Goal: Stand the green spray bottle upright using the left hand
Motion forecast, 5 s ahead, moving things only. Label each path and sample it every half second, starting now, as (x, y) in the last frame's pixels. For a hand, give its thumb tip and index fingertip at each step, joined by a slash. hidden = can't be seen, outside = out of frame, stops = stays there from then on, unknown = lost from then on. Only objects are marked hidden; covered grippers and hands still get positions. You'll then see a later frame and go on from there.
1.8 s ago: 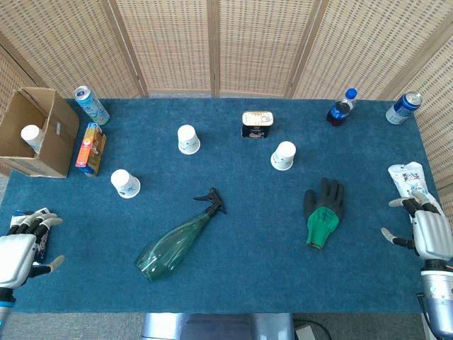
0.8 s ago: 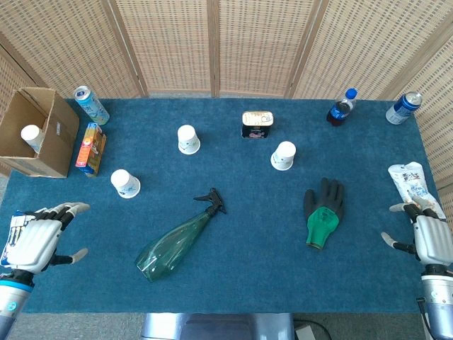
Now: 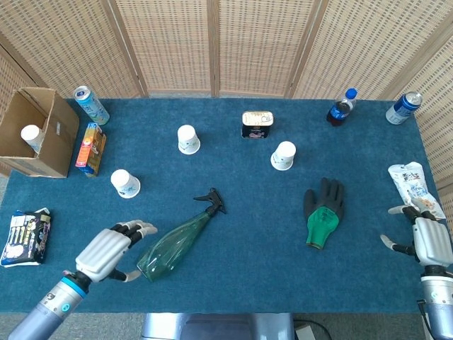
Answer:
green spray bottle: (178, 240) (178, 240) (184, 238) (184, 236) (184, 235) (184, 235) (184, 235) (184, 235) (183, 236) (178, 227) (167, 214)
left robot hand: (140, 272)/(156, 230) (149, 276)/(170, 237) (146, 266)/(166, 231) (145, 258)/(160, 220) (149, 252)/(161, 212) (172, 256)/(187, 218) (185, 253)/(200, 217) (192, 252)/(207, 219) (197, 251)/(210, 222) (197, 240)/(207, 213) (189, 224)/(193, 198)
right robot hand: (382, 236)/(389, 212) (377, 236)/(385, 211) (377, 239)/(383, 214) (374, 240)/(381, 215) (373, 241)/(379, 216) (376, 243)/(382, 218) (378, 245)/(385, 219) (380, 245)/(387, 220) (383, 246)/(391, 220) (384, 245)/(392, 218) (379, 244)/(388, 216)

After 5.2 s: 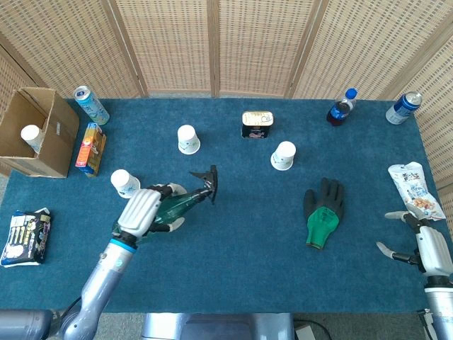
green spray bottle: (162, 210) (152, 210) (157, 210) (163, 216) (164, 226) (158, 234) (157, 237) (159, 243) (151, 250) stops
left robot hand: (183, 219)/(185, 192) (168, 217)/(168, 188) (168, 219)/(165, 187) (172, 226)/(169, 195) (172, 238)/(170, 207) (159, 238)/(163, 211) (152, 239)/(159, 214) (153, 244)/(160, 220) (138, 255)/(147, 232) (128, 256)/(137, 232) (119, 256)/(128, 232)

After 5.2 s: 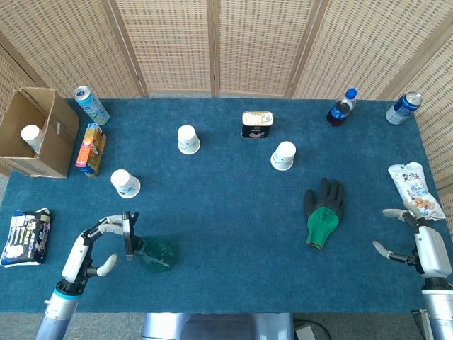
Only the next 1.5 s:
left robot hand: (115, 256)/(124, 232) (90, 256)/(108, 225) (58, 251)/(65, 218) (28, 251)/(19, 226)
right robot hand: (374, 242)/(384, 212) (373, 242)/(382, 211) (376, 237)/(386, 206) (390, 233)/(400, 202)

